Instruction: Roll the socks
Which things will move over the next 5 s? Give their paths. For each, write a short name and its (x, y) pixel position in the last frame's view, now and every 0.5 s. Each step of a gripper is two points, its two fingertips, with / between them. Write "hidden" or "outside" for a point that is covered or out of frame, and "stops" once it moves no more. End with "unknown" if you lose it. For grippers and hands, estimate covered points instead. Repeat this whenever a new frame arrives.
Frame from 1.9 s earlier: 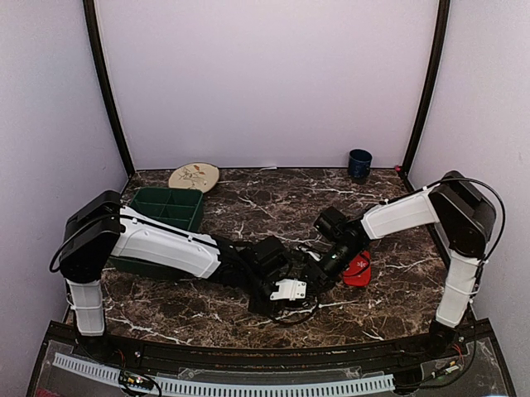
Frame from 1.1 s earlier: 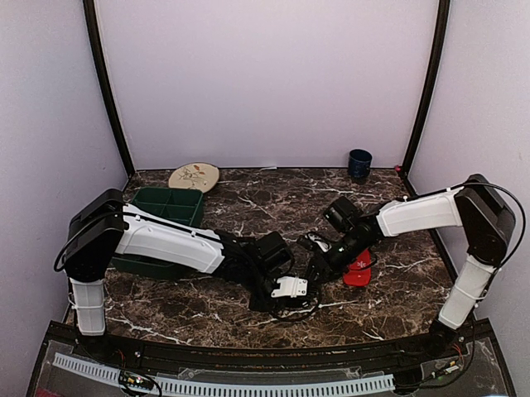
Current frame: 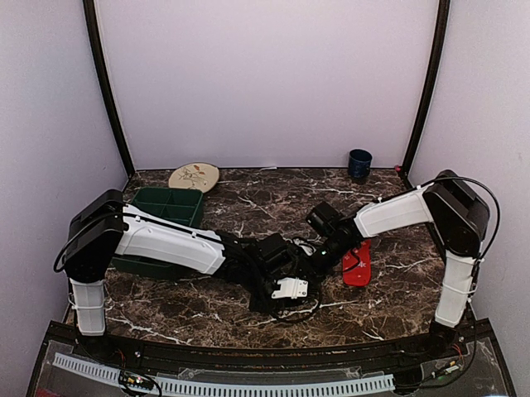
black sock: (295, 296) (293, 296) (290, 296) (288, 297) (286, 297) (282, 297) (280, 296) hidden hidden hidden (280, 295)
robot's left gripper: (281, 300)/(280, 308) (281, 300)/(281, 304) (281, 303)/(281, 306) (279, 305)/(279, 307) (275, 304)/(275, 305) (272, 303)/(272, 304) (270, 301)/(270, 302) (270, 302)/(270, 302) (268, 300)/(269, 301) (268, 300)/(268, 301) (266, 293)/(268, 295)
robot's right gripper: (293, 289)/(294, 288) (298, 281)/(306, 279) (318, 276)/(327, 273) (328, 269)/(337, 263) (315, 288)/(323, 277) (297, 307)/(304, 289) (285, 309)/(289, 291) (282, 309)/(285, 292) (281, 303)/(282, 289) (280, 299)/(281, 295) (279, 298)/(280, 296)

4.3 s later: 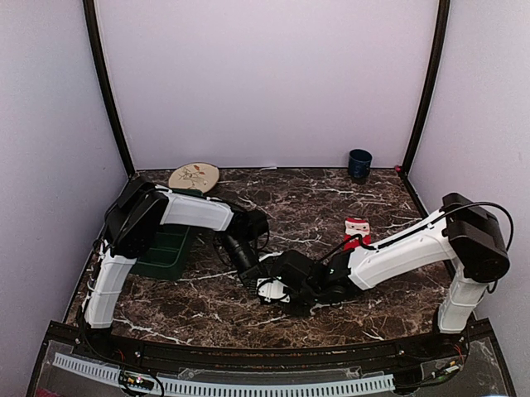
robot's left gripper: (268, 300)/(269, 301) (266, 297)/(268, 298) (265, 292)/(268, 294) (256, 282)/(260, 285) (247, 275)/(252, 280) (228, 270)/(233, 277) (243, 269)/(248, 280) (257, 276)/(261, 290) (264, 286)/(266, 301) (269, 285)/(270, 299) (271, 289)/(270, 299)

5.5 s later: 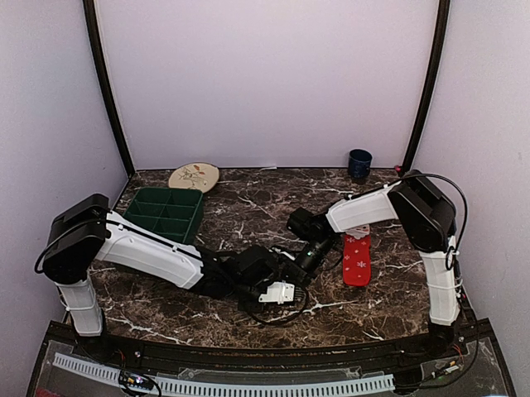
robot's right gripper: (279, 299)/(280, 299) (278, 299)/(282, 299) (278, 297)/(283, 298) (279, 290)/(285, 291) (288, 281)/(295, 281) (301, 274)/(309, 272) (314, 259)/(323, 255) (315, 274)/(325, 266) (304, 303)/(312, 291) (292, 313)/(298, 295) (288, 313)/(292, 294)

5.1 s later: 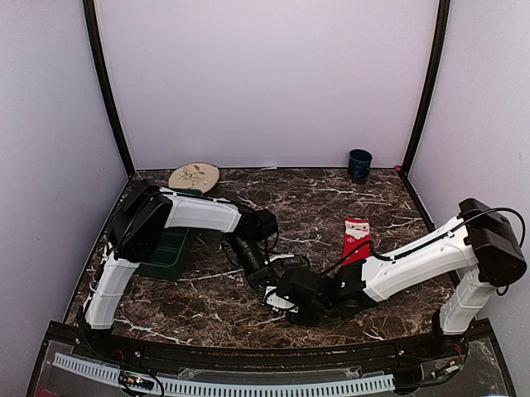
robot's left gripper: (274, 302)/(275, 303) (274, 302)/(275, 303) (273, 302)/(274, 303) (272, 301)/(273, 302) (269, 297)/(271, 297) (266, 289)/(269, 290) (261, 280)/(265, 281) (253, 264)/(258, 266) (237, 261)/(243, 266) (247, 274)/(252, 283) (258, 276)/(262, 290)
robot's right gripper: (288, 312)/(292, 293) (289, 310)/(292, 291) (285, 308)/(287, 291) (283, 302)/(284, 295) (280, 299)/(281, 295) (278, 296)/(279, 292) (277, 293)/(278, 290) (276, 293)/(278, 291) (278, 295)/(280, 293) (279, 297)/(281, 296) (281, 300)/(282, 299)

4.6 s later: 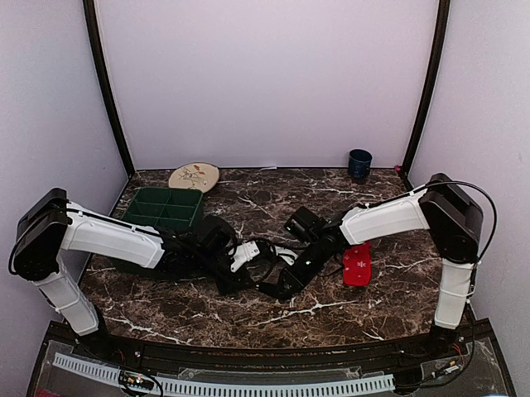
black sock: (277, 289) (278, 290) (281, 292) hidden hidden hidden hidden (283, 297) (273, 288) (241, 241) (216, 236)
robot's left gripper: (248, 274)/(253, 284) (261, 277)/(264, 291) (271, 287)/(271, 302) (273, 287)/(273, 301) (275, 292)/(274, 304) (278, 298)/(277, 304) (279, 299)/(279, 304) (280, 298)/(280, 302) (266, 287)/(267, 291) (236, 240)/(239, 244) (184, 209)/(187, 211)
robot's right gripper: (279, 297)/(281, 296) (281, 301)/(283, 300) (282, 301)/(283, 300) (283, 303)/(284, 302) (283, 302)/(284, 302) (284, 303)/(285, 303) (284, 303)/(290, 300) (299, 303)/(306, 299) (306, 292)/(315, 288) (301, 273)/(311, 268) (293, 263)/(303, 258)

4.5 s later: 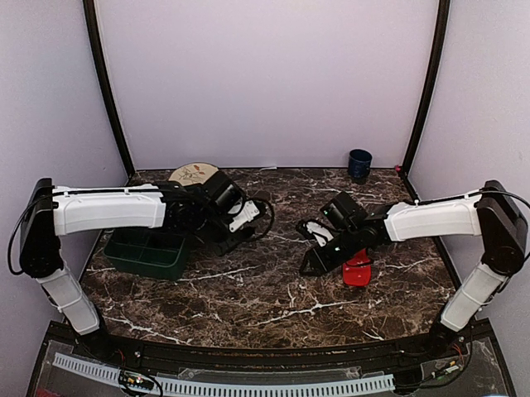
black sock: (238, 237) (214, 236) (190, 236) (165, 236) (167, 238) (170, 240) (170, 240) stops
robot's left gripper: (234, 236)/(236, 240) (182, 210)/(186, 213) (167, 229)/(171, 231) (162, 236)/(165, 239) (165, 244)/(167, 247) (165, 245)/(167, 247) (163, 241)/(171, 249) (164, 235)/(173, 243) (168, 240)/(171, 242) (159, 238)/(167, 244) (159, 215)/(169, 220)
robot's right gripper: (301, 272)/(311, 267) (292, 262)/(303, 257) (291, 261)/(301, 256) (292, 262)/(302, 257) (294, 264)/(304, 258) (295, 265)/(305, 259) (297, 265)/(306, 259) (296, 264)/(306, 258) (295, 264)/(305, 258) (293, 262)/(304, 256) (294, 259)/(305, 252)

